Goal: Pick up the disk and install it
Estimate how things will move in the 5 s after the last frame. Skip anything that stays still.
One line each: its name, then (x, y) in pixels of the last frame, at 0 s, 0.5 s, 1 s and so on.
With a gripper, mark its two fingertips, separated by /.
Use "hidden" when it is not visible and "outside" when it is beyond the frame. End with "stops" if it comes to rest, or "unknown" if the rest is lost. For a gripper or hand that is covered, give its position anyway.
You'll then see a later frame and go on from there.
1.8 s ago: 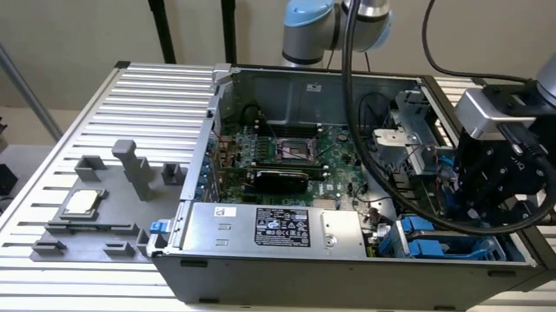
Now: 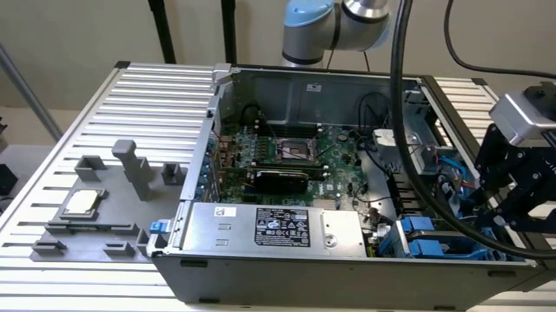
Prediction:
gripper: (475, 179)/(511, 240) (475, 181)/(512, 242) (476, 182)/(513, 243) (487, 215)/(487, 215) (487, 215)/(487, 215) (487, 215)/(487, 215) (482, 215)/(482, 215) (471, 215)/(471, 215) (466, 216)/(466, 216) stops

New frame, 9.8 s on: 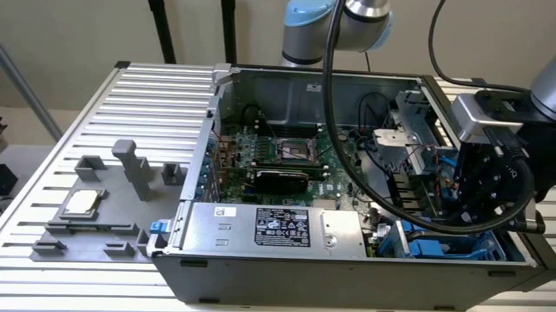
gripper: (461, 219)/(461, 219) (462, 220)/(462, 220) (461, 221)/(461, 221) (457, 185)/(484, 243) (466, 175)/(495, 233) (474, 163)/(507, 222) (471, 161)/(503, 220) (462, 161)/(492, 218) stops

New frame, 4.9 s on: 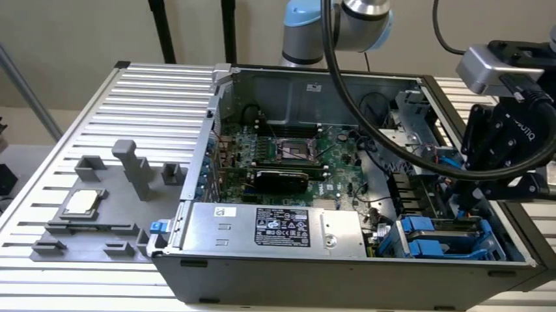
gripper: (462, 164)/(492, 220) (462, 165)/(492, 221) (460, 168)/(490, 224) (467, 201)/(467, 201) (462, 202)/(462, 202) (457, 205)/(457, 205) (457, 209)/(457, 209) (457, 213)/(457, 213) (455, 216)/(455, 216) stops

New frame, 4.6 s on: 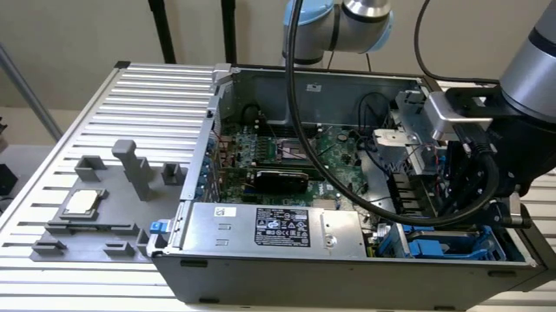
gripper: (455, 217)/(455, 217) (455, 216)/(455, 216) (455, 215)/(455, 215) (455, 216)/(455, 216) (454, 215)/(454, 215) (453, 215)/(453, 215) (453, 215)/(453, 215) (454, 215)/(454, 215) (453, 216)/(453, 216) (452, 218)/(452, 218) (443, 186)/(471, 242)

